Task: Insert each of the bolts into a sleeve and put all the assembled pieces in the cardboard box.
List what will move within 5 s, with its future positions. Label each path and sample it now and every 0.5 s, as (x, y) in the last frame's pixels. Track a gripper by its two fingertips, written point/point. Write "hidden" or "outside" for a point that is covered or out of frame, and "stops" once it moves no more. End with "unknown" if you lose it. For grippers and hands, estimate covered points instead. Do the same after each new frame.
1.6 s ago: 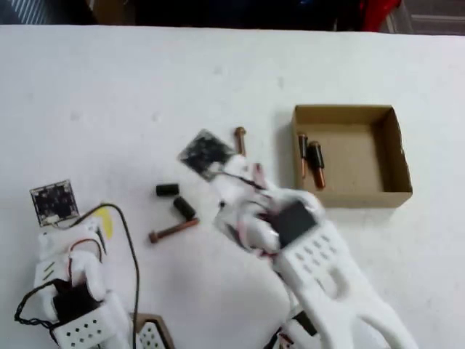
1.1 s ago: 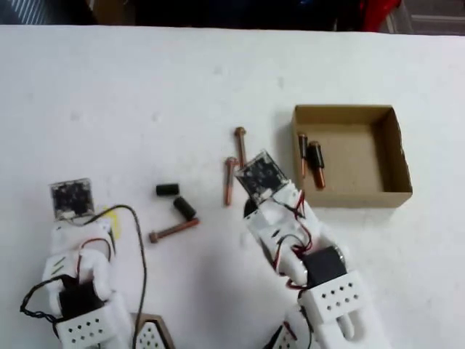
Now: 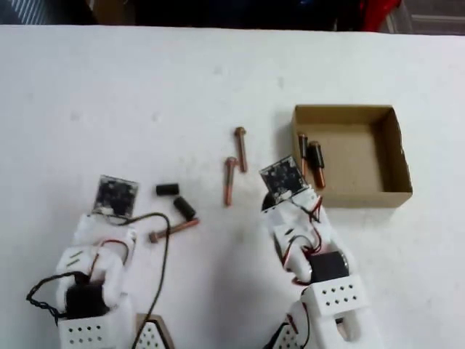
copper bolt: (230, 180) (230, 180) (230, 180) (230, 180) (230, 180) (230, 180) (227, 179) (215, 184) (196, 191) (179, 181) (167, 165)
black sleeve: (270, 199) (278, 191) (286, 183) (288, 182) (290, 182) (292, 181) (292, 181) (282, 185) (264, 187) (235, 190) (221, 197)
left gripper: (116, 216)/(124, 217) (140, 202)/(149, 204) (163, 188)/(174, 190) (185, 181)/(199, 186) (206, 175)/(223, 181) (223, 169)/(243, 175) (225, 163)/(240, 169) (217, 167)/(228, 172) (201, 174)/(213, 179) (180, 164)/(192, 167) (161, 151)/(176, 153)
right gripper: (266, 196)/(278, 191) (272, 189)/(285, 185) (278, 182)/(292, 178) (280, 181)/(295, 177) (282, 180)/(297, 177) (283, 179)/(299, 176) (283, 179)/(299, 176) (273, 183)/(289, 179) (255, 183)/(271, 178) (226, 187)/(241, 178) (211, 194)/(226, 184)

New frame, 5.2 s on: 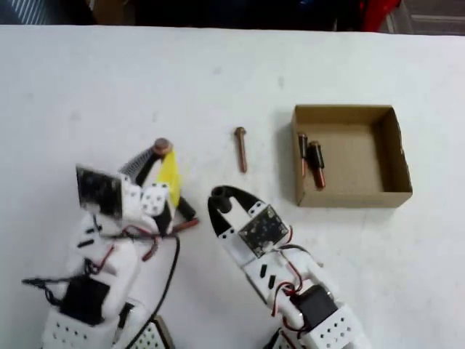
copper bolt: (163, 159) (193, 164) (201, 167) (201, 167) (205, 170) (214, 181) (215, 184) (217, 184) (224, 188) (227, 193) (237, 191)
black sleeve: (222, 199) (223, 201) (221, 195) (220, 192) (219, 192) (220, 190) (220, 191) (223, 191) (226, 190) (227, 194) (237, 192)
left gripper: (155, 148)/(171, 150) (183, 152)/(202, 153) (190, 153)/(210, 156) (190, 153)/(209, 156) (194, 157)/(214, 159) (204, 169)/(222, 172) (204, 172)/(222, 175) (199, 166)/(226, 173) (198, 166)/(236, 179) (179, 157)/(217, 167) (142, 154)/(151, 158)
right gripper: (211, 196)/(225, 187) (212, 198)/(227, 189) (211, 190)/(226, 182) (211, 187)/(225, 177) (210, 187)/(224, 177) (211, 185)/(226, 176) (211, 186)/(225, 177) (214, 184)/(229, 176) (214, 182)/(231, 172) (216, 188)/(232, 178) (226, 187)/(242, 177)

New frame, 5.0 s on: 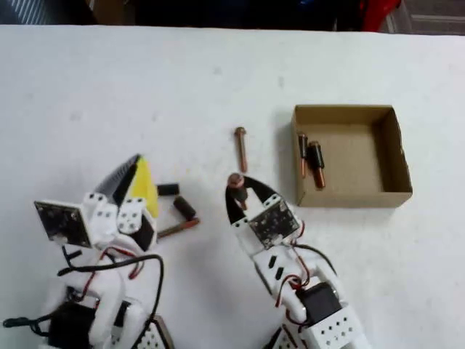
copper bolt: (238, 190) (270, 181) (351, 163) (364, 136) (348, 147) (332, 158) (324, 159) hidden hidden (325, 156) (325, 156)
black sleeve: (238, 191) (270, 185) (350, 165) (365, 138) hidden hidden hidden hidden hidden hidden (325, 149)
left gripper: (138, 155)/(143, 158) (131, 173)/(141, 174) (108, 177)/(116, 176) (109, 177)/(117, 176) (109, 177)/(117, 176) (110, 177)/(118, 176) (110, 177)/(118, 176) (110, 177)/(118, 176) (106, 177)/(114, 176) (94, 179)/(102, 177) (84, 182)/(91, 180)
right gripper: (227, 186)/(243, 177) (260, 179)/(278, 172) (341, 157)/(360, 159) (355, 134)/(372, 133) (339, 141)/(356, 140) (324, 148)/(339, 146) (317, 149)/(332, 147) (314, 149)/(333, 146) (303, 142)/(324, 137) (257, 149)/(277, 139) (202, 194)/(218, 181)

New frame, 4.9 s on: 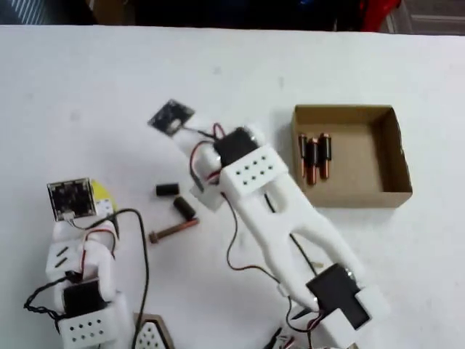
black sleeve: (185, 208) hidden hidden hidden hidden hidden hidden (271, 210) (274, 209) (282, 206) (289, 203)
left gripper: (86, 181)/(93, 180) (79, 183)/(86, 181) (73, 185)/(80, 183) (71, 185)/(78, 183) (71, 185)/(78, 183) (91, 186)/(99, 185) (112, 188)/(120, 187) (128, 188)/(136, 188) (135, 188)/(144, 188) (145, 178)/(154, 179) (176, 165)/(186, 168)
right gripper: (206, 191)/(222, 178) (193, 201)/(209, 189) (181, 211)/(197, 199) (181, 209)/(195, 198) (191, 198)/(203, 189) (219, 201)/(231, 193) (248, 206)/(260, 200) (266, 208)/(278, 203) (268, 206)/(282, 202) (276, 202)/(290, 199) (283, 199)/(297, 196)

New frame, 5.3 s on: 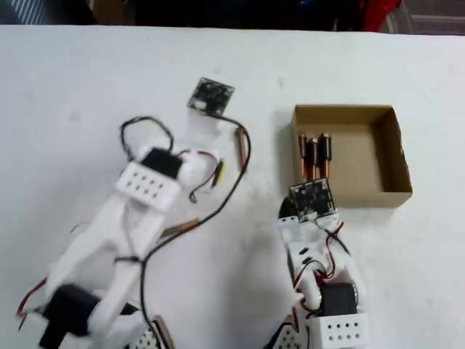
black sleeve: (289, 203) (297, 200) (307, 198) stops
thin copper bolt: (241, 149) (241, 149) (241, 149) (241, 149) (241, 149) (241, 149) (240, 149) (227, 168) (218, 180) stops
left gripper: (211, 160)/(222, 164) (228, 152)/(241, 157) (236, 148)/(253, 155) (237, 140)/(258, 145) (237, 140)/(257, 145) (236, 143)/(256, 150) (236, 143)/(251, 148) (221, 163)/(231, 169) (211, 175)/(222, 181) (211, 171)/(225, 178) (211, 168)/(227, 174)
right gripper: (283, 199)/(297, 196) (292, 196)/(305, 194) (301, 195)/(315, 193) stops

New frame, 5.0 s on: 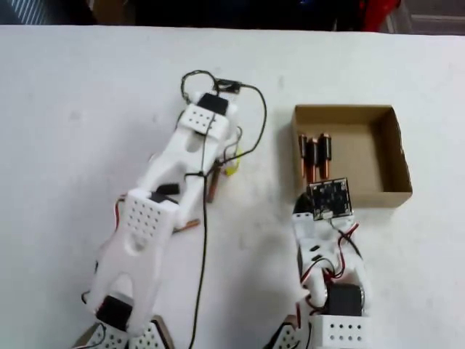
black sleeve: (307, 198) (307, 198) (307, 198) (307, 198) (307, 198) (307, 198) (307, 198) (307, 198) (304, 197) (292, 193) (281, 188)
left gripper: (211, 168)/(227, 174) (216, 165)/(229, 171) (217, 164)/(229, 170) (215, 163)/(229, 170) (213, 163)/(232, 172) (211, 164)/(235, 176) (210, 165)/(232, 180) (217, 169)/(225, 175) (214, 167)/(222, 173) (205, 163)/(213, 169) (198, 162)/(206, 168)
right gripper: (301, 195)/(315, 193) (301, 195)/(315, 193) (301, 195)/(315, 193) (301, 195)/(315, 193) (301, 195)/(315, 193) (301, 195)/(315, 193) (301, 195)/(315, 193) (301, 195)/(315, 193) (297, 194)/(311, 192) (284, 191)/(299, 188) (272, 188)/(288, 183)

